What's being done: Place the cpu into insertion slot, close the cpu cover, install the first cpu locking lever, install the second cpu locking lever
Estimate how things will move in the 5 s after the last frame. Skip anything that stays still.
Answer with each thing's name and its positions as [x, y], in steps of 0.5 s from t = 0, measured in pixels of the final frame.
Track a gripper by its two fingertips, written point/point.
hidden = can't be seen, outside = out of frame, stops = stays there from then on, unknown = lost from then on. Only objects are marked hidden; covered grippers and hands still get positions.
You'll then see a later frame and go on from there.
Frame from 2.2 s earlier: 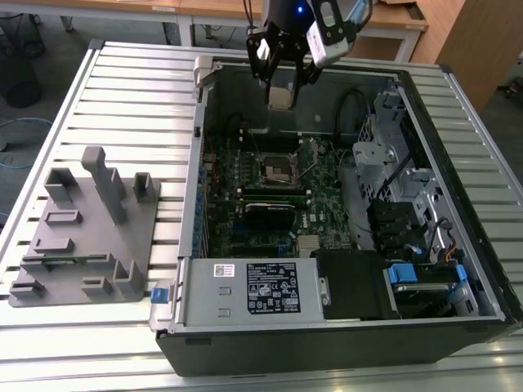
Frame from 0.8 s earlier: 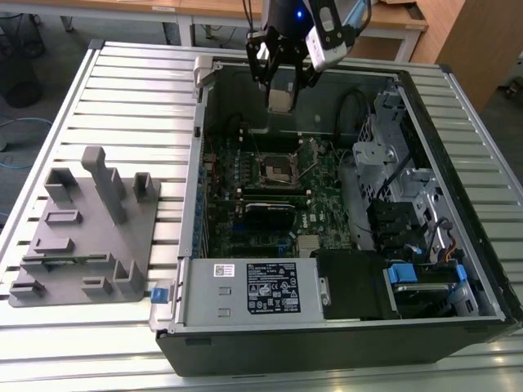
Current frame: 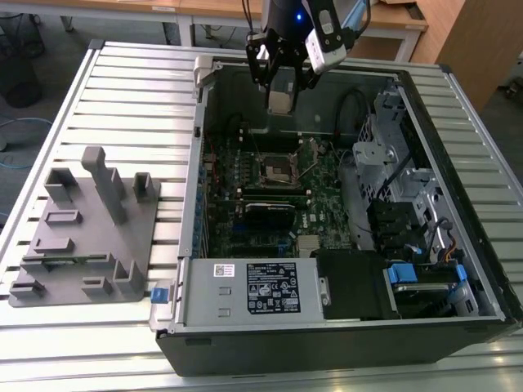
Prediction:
silver square CPU: [279, 103] [279, 104] [279, 105] [279, 105] [279, 106] [279, 109] [279, 112] [279, 115] [279, 118] stops
black robot gripper: [266, 107]/[293, 109] [266, 108]/[293, 110] [266, 108]/[293, 111] [266, 109]/[293, 111] [266, 109]/[293, 112] [266, 112]/[292, 115] [266, 115]/[292, 118] [266, 118]/[292, 121] [266, 121]/[292, 123] stops

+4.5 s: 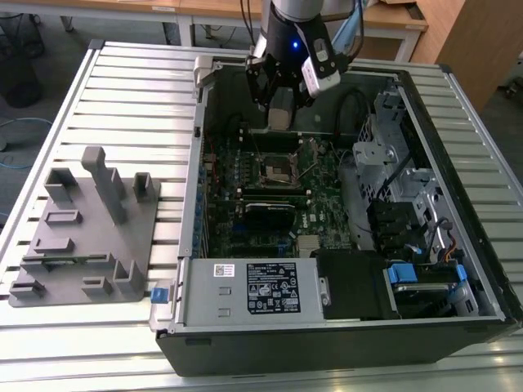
silver square CPU: [279, 120] [279, 122] [278, 124] [278, 127] [278, 129] [278, 131] [278, 133] [278, 135] [278, 137] stops
black robot gripper: [266, 122]/[292, 125] [266, 125]/[291, 127] [266, 127]/[291, 129] [266, 129]/[290, 132] [266, 131]/[290, 134] [266, 134]/[290, 136] [266, 136]/[289, 138] [266, 138]/[289, 140] [265, 139]/[289, 142] stops

